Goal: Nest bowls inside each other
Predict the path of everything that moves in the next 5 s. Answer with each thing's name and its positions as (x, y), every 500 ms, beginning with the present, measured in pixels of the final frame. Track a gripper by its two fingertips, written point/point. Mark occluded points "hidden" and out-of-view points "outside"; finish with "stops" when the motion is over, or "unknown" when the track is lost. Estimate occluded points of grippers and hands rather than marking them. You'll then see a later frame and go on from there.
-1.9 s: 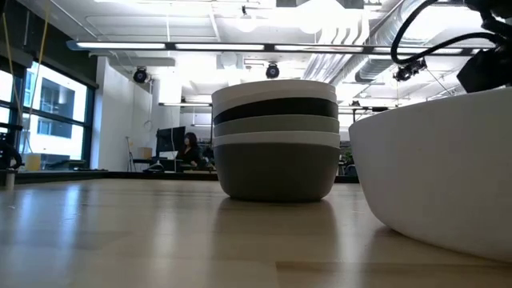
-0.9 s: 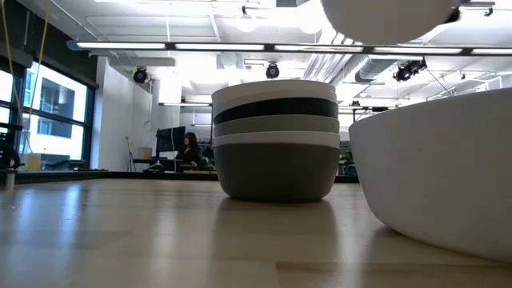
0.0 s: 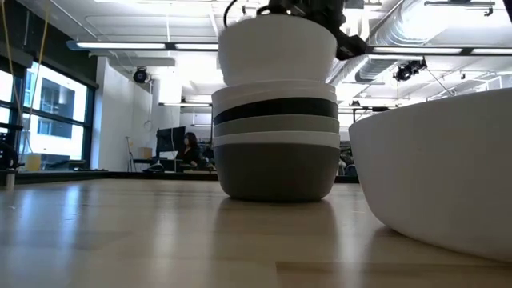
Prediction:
white bowl: (277, 58) (276, 86) (276, 88) (266, 91) stops
stack of gray, white and black bowls: (276, 141) (278, 139) (273, 136) (265, 135) stops
robot's right gripper: (312, 76)/(312, 76) (314, 96)/(314, 96) (318, 110)/(318, 110) (298, 94)/(304, 98) (300, 92)/(306, 96) (301, 81)/(306, 86) (303, 84)/(303, 84) (299, 89)/(299, 89) (305, 97)/(305, 97) (278, 67)/(278, 67) outside

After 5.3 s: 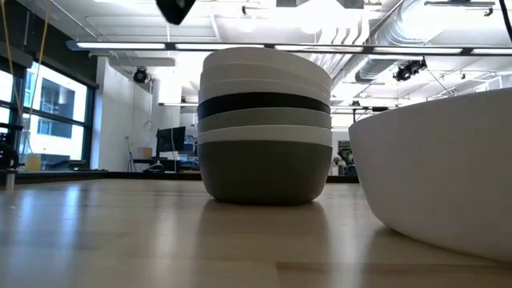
white bowl: (480, 174) (480, 174) (480, 174) (480, 174) (480, 174) (480, 174) (480, 174) (485, 142) (490, 110) (479, 78) (403, 42)
robot's left gripper: outside outside outside outside outside outside outside outside outside outside (102, 41)/(87, 15)
robot's right gripper: outside outside outside (441, 7)/(441, 7) (483, 6)/(467, 24) (489, 85)/(478, 97) (490, 113)/(485, 124) outside/(507, 149) outside outside (440, 51)/(440, 51)

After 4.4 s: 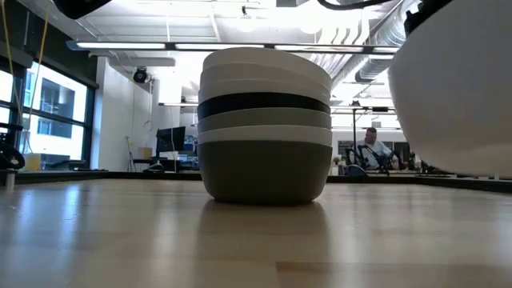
white bowl: (494, 85) (418, 49) (342, 13) (284, 42) (266, 65) (265, 73) stops
robot's left gripper: outside (102, 34)/(86, 4) (104, 62)/(92, 48) (94, 74)/(82, 65) (92, 73)/(82, 66) (93, 73)/(84, 66) (94, 72)/(86, 65) (94, 72)/(87, 65) (118, 37)/(116, 25) outside outside
robot's right gripper: outside (465, 63)/(465, 63) (364, 36)/(364, 36) (305, 62)/(305, 62) (291, 76)/(291, 76) (289, 98)/(289, 98) (293, 98)/(293, 98) (292, 94)/(294, 96) (274, 63)/(281, 73) (262, 15)/(264, 26) outside

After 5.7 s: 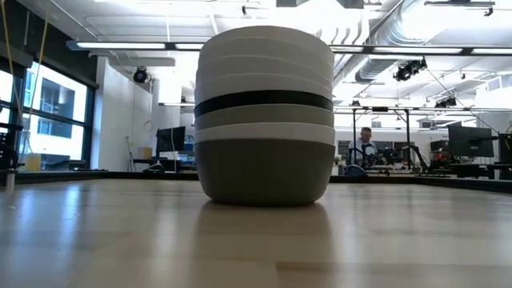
robot's left gripper: outside outside outside (163, 16)/(163, 2) (165, 18)/(166, 5) (166, 17)/(166, 3) (166, 19)/(166, 5) (166, 21)/(166, 8) (166, 24)/(167, 11) stops
robot's right gripper: outside outside outside outside outside (389, 4)/(383, 14) (396, 28)/(391, 35) (386, 47)/(387, 52) (389, 66)/(393, 69) (386, 55)/(385, 62) (389, 51)/(386, 59)

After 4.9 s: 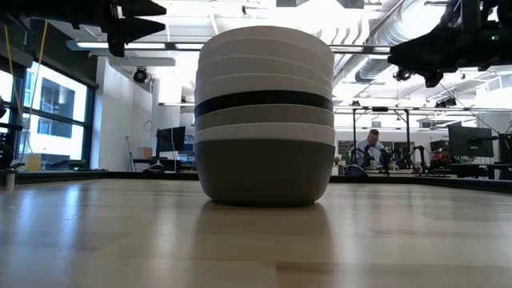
robot's left gripper: (166, 25)/(167, 12) (165, 26)/(167, 13) (165, 26)/(167, 14) (166, 27)/(167, 15) (168, 28)/(165, 16) (161, 35)/(157, 22) (154, 25)/(150, 13) (150, 20)/(146, 7) (155, 71)/(150, 64) (134, 16)/(130, 10) (124, 5)/outside
robot's right gripper: (388, 53)/(386, 60) (392, 52)/(389, 60) (392, 62)/(388, 67) (398, 47)/(392, 53) (405, 45)/(396, 52) (403, 41)/(395, 49) (403, 40)/(396, 48) (407, 34)/(398, 43) (408, 73)/(399, 82) (410, 45)/(400, 55) (413, 29)/(402, 39)

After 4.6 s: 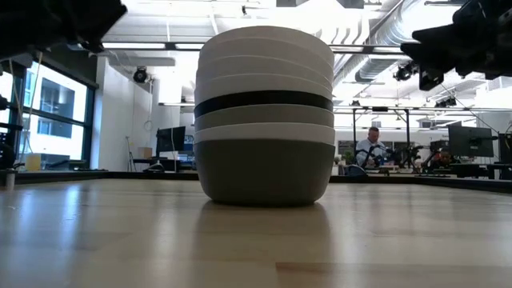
robot's left gripper: (127, 9)/(122, 2) (125, 7)/(118, 1) (124, 10)/(116, 4) (132, 30)/(127, 25) (136, 57)/(131, 53) (133, 65)/(127, 61) (138, 70)/(136, 66) (137, 60)/(133, 57) (133, 59)/(126, 55) stops
robot's right gripper: (410, 39)/(400, 49) (416, 27)/(404, 37) (424, 26)/(411, 33) (406, 46)/(397, 54) (404, 67)/(396, 74) (407, 75)/(398, 82) stops

